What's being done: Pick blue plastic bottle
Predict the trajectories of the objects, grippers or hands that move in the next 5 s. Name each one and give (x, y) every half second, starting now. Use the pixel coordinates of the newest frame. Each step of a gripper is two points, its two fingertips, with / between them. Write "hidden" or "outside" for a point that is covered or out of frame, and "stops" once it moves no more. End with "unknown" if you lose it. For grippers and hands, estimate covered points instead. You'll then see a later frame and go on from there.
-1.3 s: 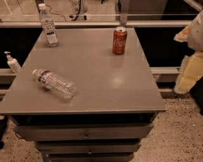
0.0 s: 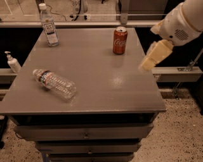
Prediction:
robot gripper: (141, 68)/(152, 30) (112, 57)/(129, 26) (100, 54)/(119, 27) (92, 52)/(111, 29) (74, 47)/(96, 27) (60, 43)/(81, 26) (51, 41)/(70, 26) (43, 38)/(61, 25) (39, 37)/(55, 25) (38, 35)/(49, 26) (41, 34)/(46, 28)

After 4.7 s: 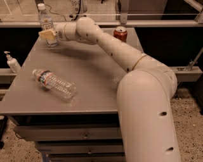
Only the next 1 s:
clear bluish plastic bottle with white label: (48, 27) (49, 26) (49, 21)
robot gripper: (39, 34)/(46, 27) (41, 32)/(46, 27) (42, 28)/(47, 22)

